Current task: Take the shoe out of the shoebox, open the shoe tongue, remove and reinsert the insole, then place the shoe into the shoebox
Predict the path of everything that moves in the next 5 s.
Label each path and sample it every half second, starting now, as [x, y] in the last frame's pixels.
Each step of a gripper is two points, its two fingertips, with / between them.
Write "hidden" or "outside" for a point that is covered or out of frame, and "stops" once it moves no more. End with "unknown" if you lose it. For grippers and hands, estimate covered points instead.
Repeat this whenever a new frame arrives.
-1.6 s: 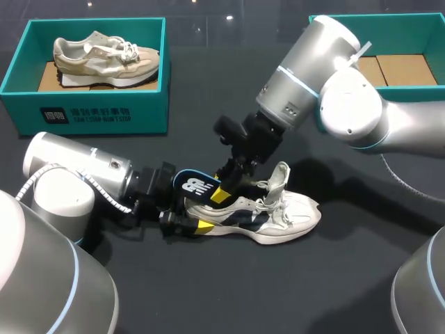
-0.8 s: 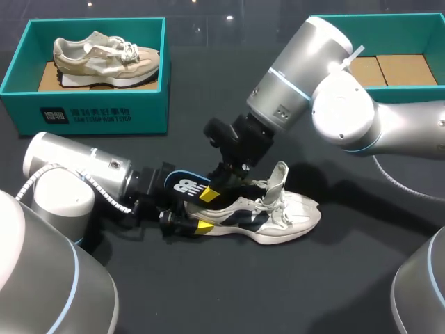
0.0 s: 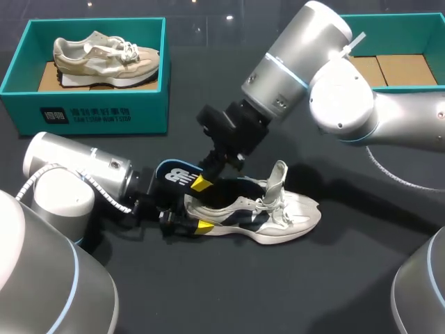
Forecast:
black and blue insole: [215, 186] [209, 168] [206, 143] [216, 125] [238, 111] [262, 108] [280, 119] [293, 133] [304, 145] [310, 149] [311, 150]
robot's left gripper: [217, 199]/[213, 226] [217, 199]/[213, 226] [217, 199]/[213, 227] [217, 199]/[213, 226] [217, 199]/[213, 227] [217, 199]/[213, 227] [217, 199]/[213, 227] [217, 199]/[213, 227] [217, 199]/[213, 227] [216, 200]/[212, 227] [206, 198]/[202, 228]
robot's right gripper: [194, 191]/[194, 190] [181, 155]/[180, 153] [181, 152]/[180, 151] [203, 123]/[202, 121] [212, 102]/[211, 100] [241, 108]/[240, 106] [268, 114]/[267, 112] [274, 122]/[273, 120] [287, 129]/[287, 127] [292, 133]/[292, 132] [293, 134]/[292, 132]

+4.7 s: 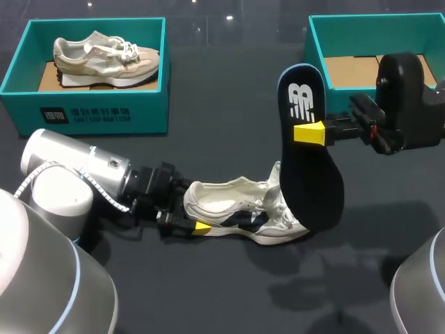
robot's left gripper: [214, 199]/[210, 228] [196, 195]/[192, 225] [187, 190]/[179, 219] [190, 193]/[181, 219] [186, 188]/[182, 216] [187, 186]/[183, 217] [196, 177]/[190, 209] [210, 165]/[204, 197] [227, 168]/[222, 195] [235, 181]/[233, 201] [236, 191]/[235, 205]

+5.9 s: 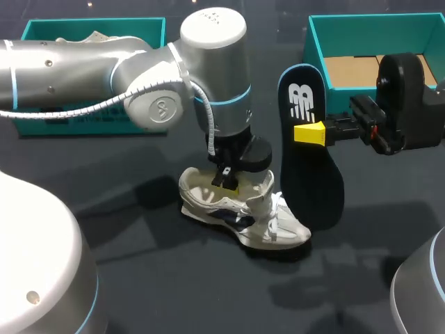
white sneaker with dark logo: [243, 211] [225, 205] [210, 208] [212, 217] [215, 226] [220, 228] [225, 230] stops
robot's left gripper: [235, 192]/[234, 193] [224, 182]/[223, 183] [217, 185]/[216, 186] [219, 196]/[218, 196] [229, 204]/[227, 204] [234, 211]/[233, 211] [239, 215]/[237, 215] [256, 203]/[236, 204] [263, 162]/[225, 171] [257, 145]/[223, 161] [257, 131]/[230, 152]

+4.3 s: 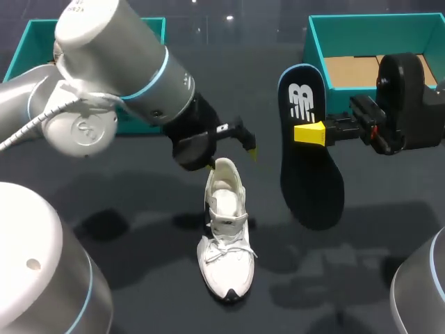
black and blue insole: [311, 150] [313, 148] [314, 147] [317, 132] [316, 116] [308, 112] [300, 107] [295, 107] [289, 106] [284, 105] [284, 105]
robot's left gripper: [252, 156]/[216, 167] [261, 131]/[231, 151] [253, 118]/[230, 142] [246, 104]/[228, 130] [241, 99]/[228, 127] [242, 103]/[231, 130] [245, 97]/[234, 124] [254, 95]/[244, 123] [262, 88]/[251, 116] [271, 89]/[262, 111] [278, 89]/[273, 102]
robot's right gripper: [293, 134]/[292, 132] [293, 134]/[292, 132] [297, 128]/[297, 127] [305, 105]/[304, 104] [301, 91]/[300, 92] [296, 85]/[295, 86] [283, 80]/[283, 81] [276, 78]/[275, 80] [270, 76]/[269, 77] [265, 80]/[265, 82] [266, 80]/[266, 81]

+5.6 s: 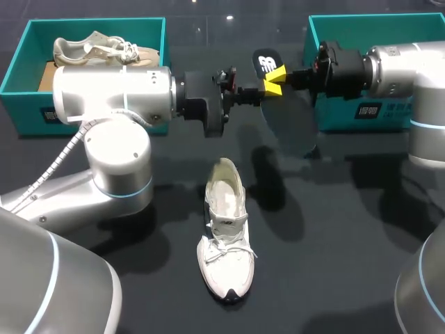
black and blue insole: [285, 105] [278, 105] [262, 107] [239, 104] [224, 94] [224, 87] [223, 79] [227, 83] [233, 95] [239, 106] [245, 111]
robot's left gripper: [280, 93]/[280, 94] [278, 94]/[278, 95] [249, 97]/[249, 99] [237, 100]/[237, 102] [217, 91]/[217, 94] [216, 87]/[215, 89] [216, 85]/[216, 87] [220, 87]/[220, 87] [228, 100]/[228, 99] [240, 102]/[240, 101] [245, 104]/[245, 103]
robot's right gripper: [266, 79]/[266, 81] [268, 73]/[267, 83] [289, 67]/[283, 97] [289, 67]/[283, 97] [289, 68]/[282, 96] [304, 68]/[299, 95] [305, 69]/[300, 96] [305, 69]/[300, 96] [305, 69]/[300, 96] [294, 68]/[299, 91] [276, 57]/[294, 79]

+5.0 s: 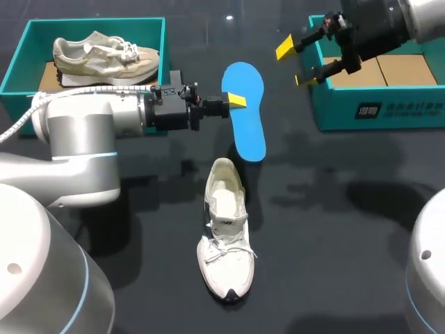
black and blue insole: [245, 111] [245, 111] [245, 111] [245, 111] [245, 111] [245, 111] [244, 109] [240, 100] [232, 86] [223, 73] [216, 62]
robot's left gripper: [245, 104]/[245, 103] [245, 104]/[245, 102] [245, 104]/[246, 102] [245, 104]/[246, 102] [246, 104]/[246, 102] [246, 104]/[246, 103] [246, 104]/[246, 103] [239, 96]/[240, 95] [230, 80]/[230, 80] [221, 75]/[221, 76] [214, 80]/[214, 82]
robot's right gripper: [276, 57]/[294, 79] [248, 47]/[282, 65] [222, 55]/[268, 63] [216, 62]/[265, 62] [221, 64]/[269, 64] [247, 63]/[292, 73] [261, 72]/[299, 89] [268, 76]/[295, 100] [275, 80]/[290, 108] [276, 82]/[285, 111] [276, 81]/[285, 111]

